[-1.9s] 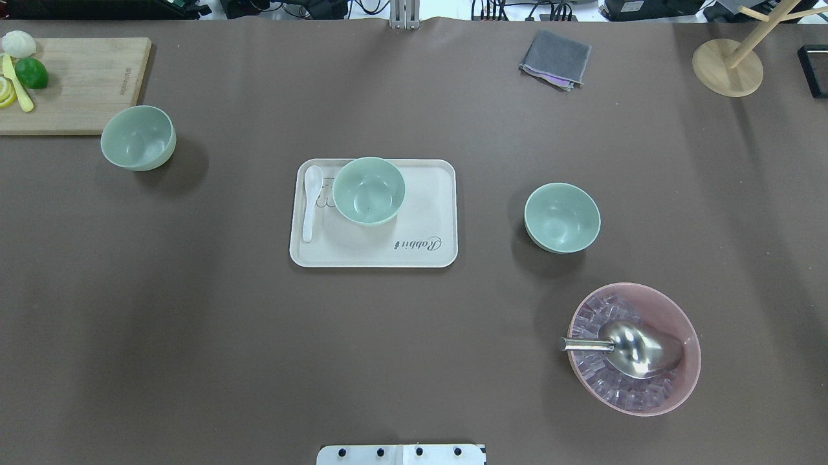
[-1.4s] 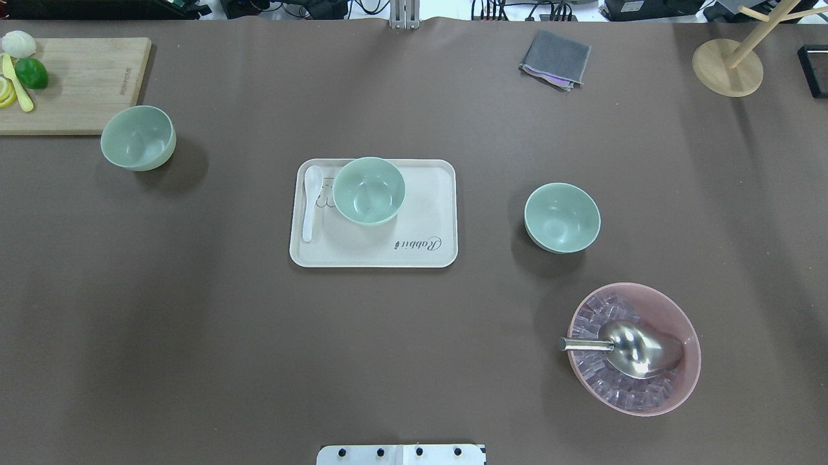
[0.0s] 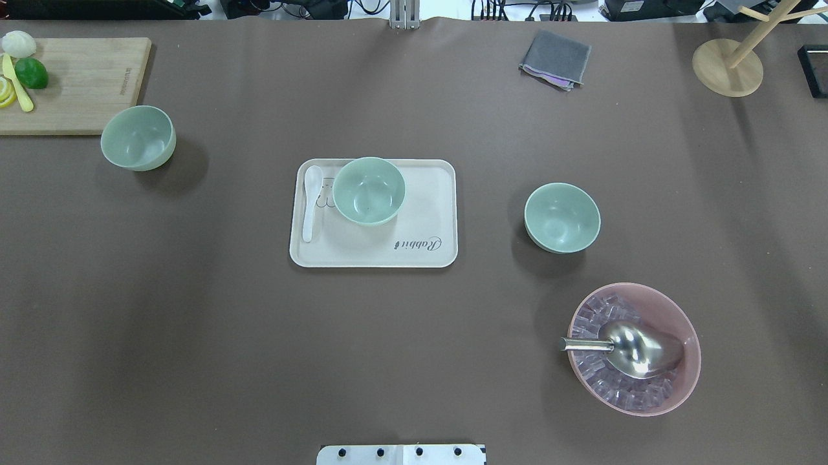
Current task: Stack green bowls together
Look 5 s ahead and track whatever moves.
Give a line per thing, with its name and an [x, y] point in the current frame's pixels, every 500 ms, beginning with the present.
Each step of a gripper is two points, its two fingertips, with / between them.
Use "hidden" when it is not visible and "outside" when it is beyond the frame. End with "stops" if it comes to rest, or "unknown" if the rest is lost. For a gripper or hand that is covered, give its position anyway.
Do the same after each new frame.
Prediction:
robot's left gripper: outside outside outside outside outside outside outside outside [29, 126]/[76, 126] [65, 131]/[105, 132] [81, 133]/[110, 135]
robot's right gripper: outside outside outside outside outside outside outside [789, 148]/outside [733, 134]/[783, 134] [697, 136]/[747, 139] [688, 139]/[738, 141]

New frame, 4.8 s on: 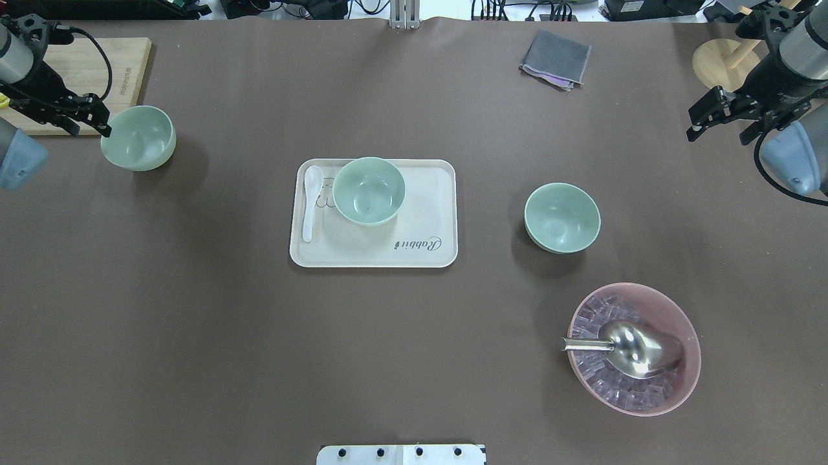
green bowl: [138, 138] [138, 138] [138, 138] [138, 138] [138, 138] [142, 131] [145, 123] [160, 113] [189, 99] [217, 85] [218, 85]
robot's left gripper: [78, 132]/[108, 133] [82, 135]/[111, 137] [87, 138]/[111, 140] [91, 139]/[109, 141] [94, 138]/[111, 139] [99, 138]/[111, 139] [109, 129]/[111, 129] [121, 107]/[123, 107] [166, 95]/[168, 95] [180, 90]/[182, 90] [182, 89]/[184, 89]
robot's right gripper: [691, 138]/[740, 141] [686, 139]/[736, 141] [684, 138]/[734, 140] [684, 137]/[733, 139] [685, 138]/[734, 140] [686, 139]/[735, 141] [686, 138]/[735, 140] [665, 141]/[714, 142] [599, 170]/[647, 167] [575, 203]/[621, 200] [578, 215]/[610, 213]

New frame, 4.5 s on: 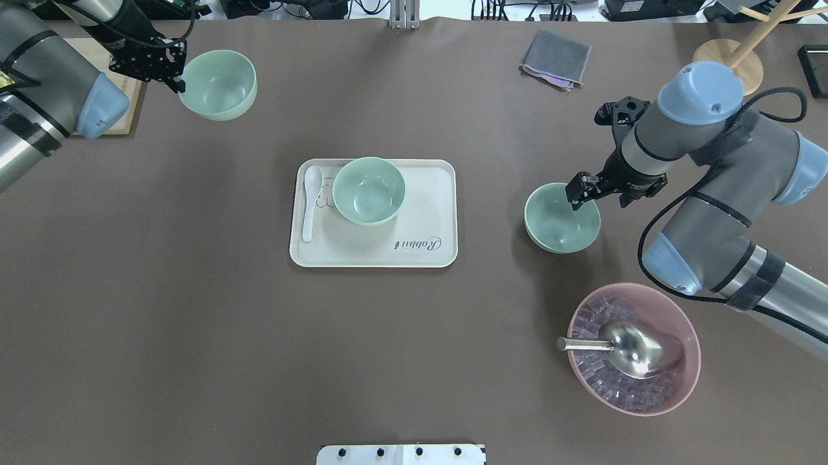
green bowl: [217, 85] [218, 85] [219, 84] [220, 84] [243, 89] [294, 113] [334, 138] [366, 161] [366, 170] [367, 174] [370, 178]
green bowl: [561, 218] [559, 217] [556, 217] [554, 216] [547, 191] [540, 176] [540, 170] stops
robot's left gripper: [180, 90]/[182, 90] [182, 89]/[184, 89] [182, 89]/[184, 89] [183, 88]/[185, 88] [204, 93]/[206, 93] [261, 119]/[262, 119] [312, 134]/[314, 134] [328, 165]/[330, 165] [330, 176]/[332, 175] [327, 179]/[329, 179] [332, 183]/[334, 182]
robot's right gripper: [575, 204]/[621, 201] [578, 215]/[610, 213] [593, 216]/[595, 216] [587, 213]/[589, 213] [580, 192]/[582, 192] [574, 178]/[576, 179] [576, 170]/[578, 171] stops

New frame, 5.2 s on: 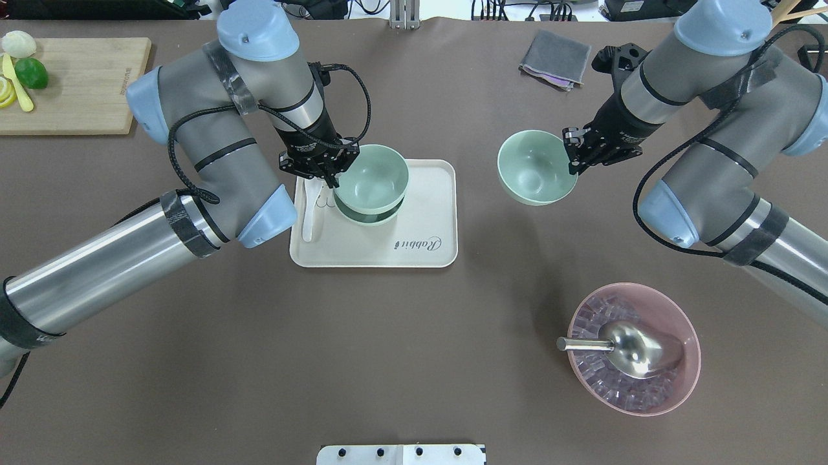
robot's left gripper: [333, 184]/[334, 184] [329, 187]/[330, 187] [327, 188]/[329, 188] [329, 187]/[330, 187] [329, 187]/[331, 187] [327, 188]/[329, 188] [328, 188]/[329, 187] [328, 187]/[330, 186] [329, 187]/[331, 186] [324, 187]/[342, 183] [300, 167]/[347, 157]

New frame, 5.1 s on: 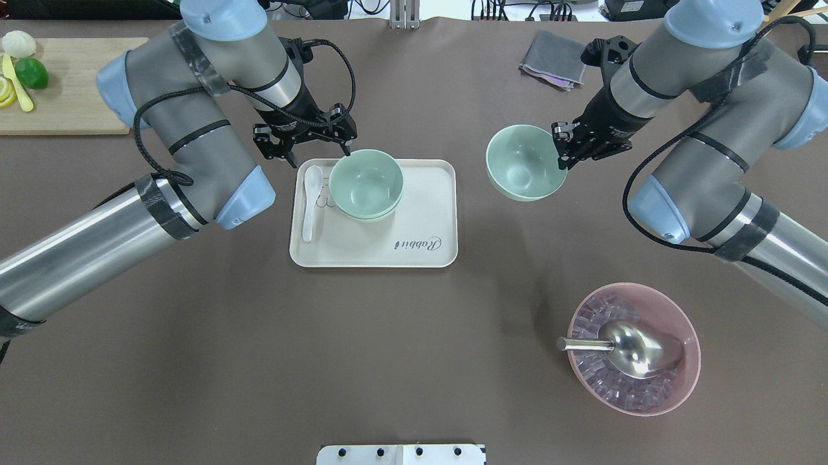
green bowl: [527, 163] [486, 145] [436, 130] [387, 151] [381, 171] [374, 174] [369, 171] [365, 172] stops
robot's left gripper: [298, 164]/[345, 154] [252, 153]/[301, 143] [200, 146]/[251, 139] [194, 145]/[245, 138] stops
robot's right gripper: [561, 166]/[563, 166] [522, 149]/[525, 149] [463, 136]/[465, 136] [428, 155]/[431, 155] [421, 176]/[423, 177] [409, 177]/[412, 177] [406, 174]/[408, 174] [403, 174]/[405, 175] [401, 180]/[403, 180] stops

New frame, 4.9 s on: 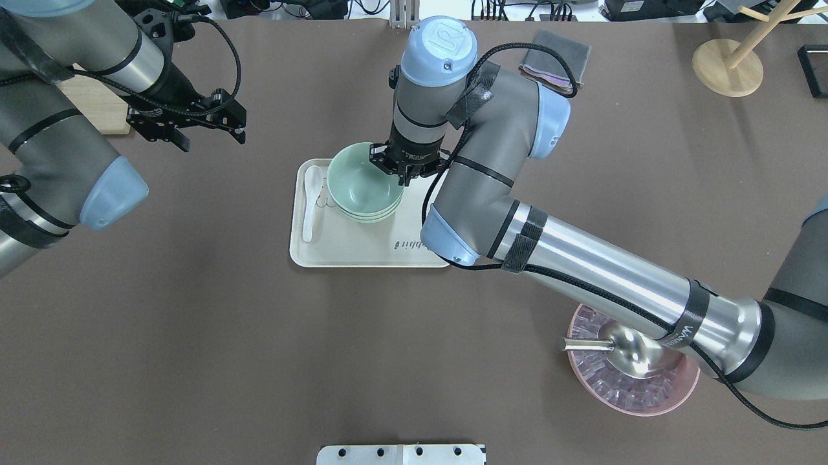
robot's left gripper: [191, 146]/[242, 140] [191, 146]/[242, 140] [191, 147]/[242, 141] [191, 148]/[242, 141] [191, 149]/[242, 142] [191, 149]/[242, 142] [191, 149]/[242, 142] [191, 149]/[242, 142] [191, 149]/[242, 142] [187, 143]/[238, 135] [138, 119]/[191, 114]
robot's right gripper: [403, 182]/[405, 182] [402, 182]/[404, 182] [403, 182]/[405, 182] [403, 181]/[406, 181] [403, 181]/[405, 181] [402, 182]/[404, 182] [402, 183]/[405, 184] [401, 184]/[404, 184] [390, 181]/[411, 183] [380, 168]/[429, 172] [453, 148]/[503, 148]

